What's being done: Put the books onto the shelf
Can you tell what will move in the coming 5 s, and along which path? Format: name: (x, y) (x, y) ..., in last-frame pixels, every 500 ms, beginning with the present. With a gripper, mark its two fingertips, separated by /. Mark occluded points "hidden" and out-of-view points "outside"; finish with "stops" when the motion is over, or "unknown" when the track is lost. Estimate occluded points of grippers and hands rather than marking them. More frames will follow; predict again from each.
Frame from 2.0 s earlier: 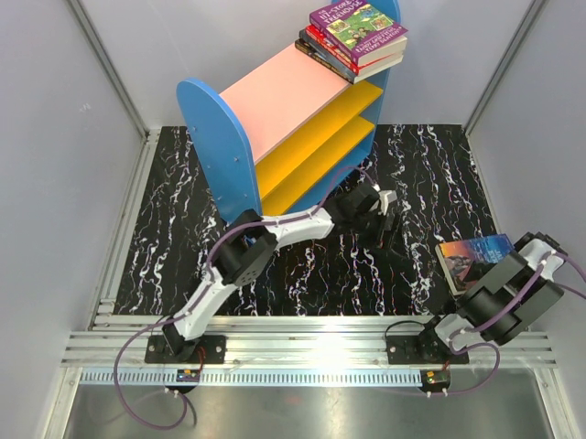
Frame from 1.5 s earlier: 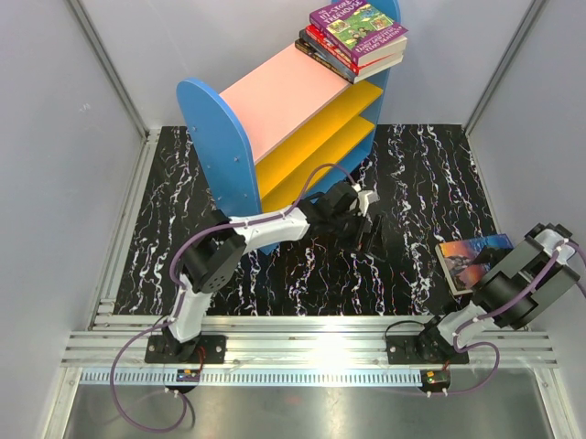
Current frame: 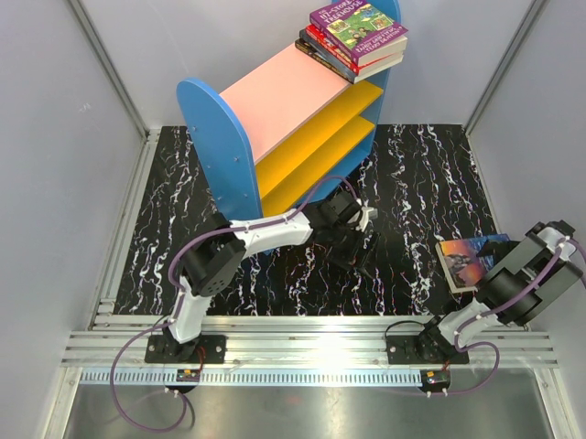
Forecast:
blue Jane Eyre book: (477, 261) (477, 258) (479, 248) (480, 244) (472, 243) (449, 248) (425, 253) (414, 254) (403, 259) (400, 269) (401, 274)
robot's left gripper: (351, 270)/(374, 277) (355, 277)/(378, 286) (352, 287)/(376, 297) (346, 293)/(369, 304) (339, 275)/(364, 279) (334, 252)/(357, 248) (362, 253)/(381, 246) (374, 262)/(387, 247) (379, 267)/(387, 249) (376, 270)/(386, 252) (376, 272)/(386, 257)
robot's right gripper: (479, 257)/(481, 287) (479, 253)/(479, 280) (479, 259)/(479, 263) (480, 255)/(480, 255) (480, 214)/(480, 214) (459, 220)/(459, 220) (443, 224)/(443, 224) (432, 217)/(432, 217) (412, 236)/(412, 236) (399, 264)/(402, 296) (406, 270)/(417, 303)

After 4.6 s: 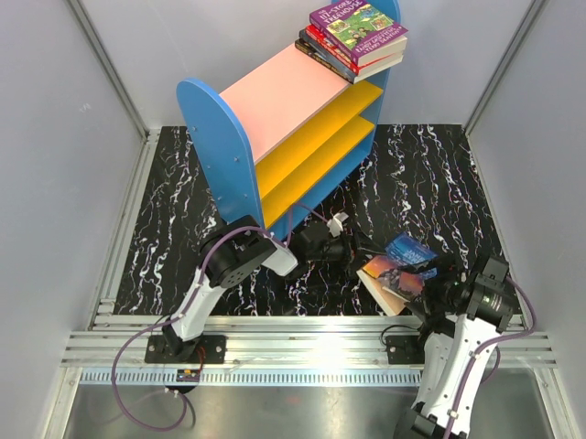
blue Jane Eyre book: (400, 273) (401, 275) (397, 270) (376, 231) (371, 243) (373, 240) (369, 176) (322, 131) (334, 194) (371, 289) (374, 294)
robot's left gripper: (376, 271)/(386, 252) (376, 273)/(384, 265) (374, 273)/(380, 273) (357, 235)/(364, 240) (347, 248)/(353, 254) (351, 252)/(356, 260) (356, 214)/(364, 220) (310, 215)/(345, 237) (297, 227)/(332, 248) (304, 250)/(339, 269) (323, 292)/(353, 300)
robot's right gripper: (400, 269)/(406, 302) (408, 269)/(419, 302) (427, 239)/(441, 273) (428, 200)/(435, 237) (417, 189)/(413, 226) (391, 219)/(390, 228) (396, 148)/(398, 159) (316, 78)/(316, 86) (341, 43)/(341, 43) (369, 171)/(391, 195) (383, 255)/(403, 281)

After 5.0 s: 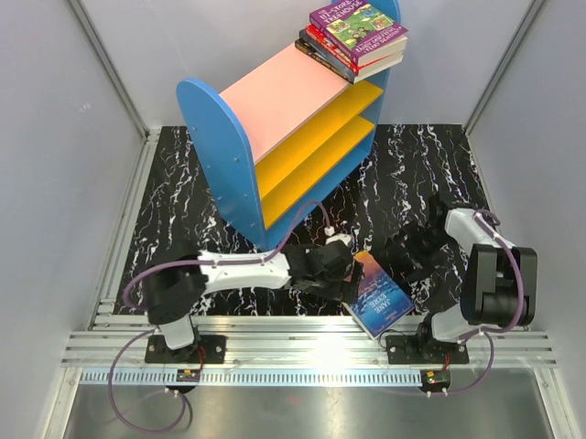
blue Jane Eyre book: (374, 294) (377, 293) (366, 291) (365, 291) (363, 291) (358, 282) (353, 267) (363, 269) (361, 297) (362, 309) (365, 312)
robot's left gripper: (326, 292)/(355, 300) (340, 288)/(370, 294) (356, 266)/(382, 268) (347, 281)/(367, 282) (356, 283)/(357, 283) (357, 270)/(359, 270) (353, 261)/(354, 261) (379, 250)/(379, 250) (359, 272)/(380, 267) (331, 311)/(357, 311) (320, 325)/(342, 327)
robot's right gripper: (383, 255)/(403, 280) (379, 259)/(399, 284) (373, 263)/(390, 289) (371, 264)/(388, 290) (370, 264)/(385, 291) (367, 240)/(377, 265) (368, 241)/(365, 265) (374, 241)/(370, 257) (363, 274)/(364, 280) (364, 279)/(367, 284) (365, 282)/(367, 287)

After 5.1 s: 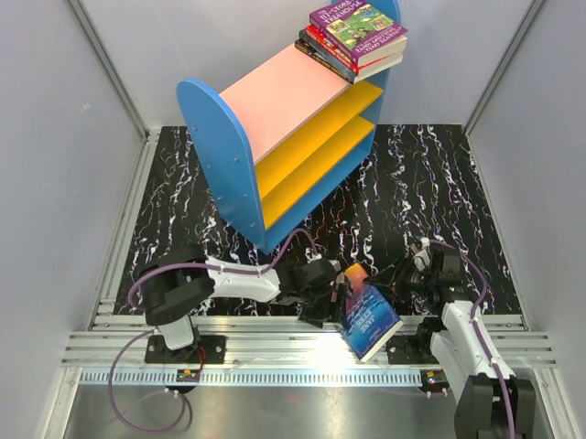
blue Jane Eyre book: (366, 313) (366, 314) (358, 317) (351, 322) (365, 270) (331, 174) (281, 70) (246, 73) (289, 37) (238, 63) (223, 84)
robot's left gripper: (323, 326)/(346, 328) (324, 321)/(345, 323) (313, 293)/(333, 293) (324, 285)/(343, 285) (310, 289)/(333, 292) (281, 284)/(307, 287) (268, 294)/(293, 295) (247, 302)/(270, 302) (243, 305)/(266, 305) (227, 307)/(249, 305) (221, 306)/(243, 304)
robot's right gripper: (365, 281)/(367, 286) (362, 288)/(372, 303) (364, 300)/(369, 309) (363, 314)/(367, 319) (374, 270)/(380, 275) (383, 102)/(389, 106) (294, 73)/(301, 70) (263, 75)/(274, 71) (309, 22)/(321, 19) (238, 76)/(249, 72) (224, 93)/(236, 88)

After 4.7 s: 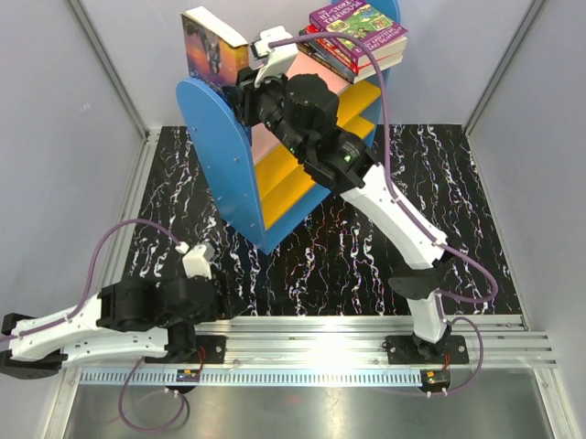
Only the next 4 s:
blue Jane Eyre book: (223, 78) (224, 89) (226, 95) stops
robot's left gripper: (223, 307)/(245, 305) (219, 305)/(241, 303) (219, 305)/(241, 303) (219, 304)/(242, 303) (211, 301)/(235, 300) (198, 287)/(226, 283) (172, 236)/(207, 240) (159, 206)/(195, 212) (162, 200)/(201, 205)
robot's right gripper: (226, 85)/(237, 81) (227, 97)/(239, 91) (216, 107)/(244, 91) (213, 106)/(258, 83) (248, 112)/(293, 93) (271, 212)/(309, 194) (327, 226)/(369, 218) (392, 195)/(429, 195) (419, 193)/(452, 192)

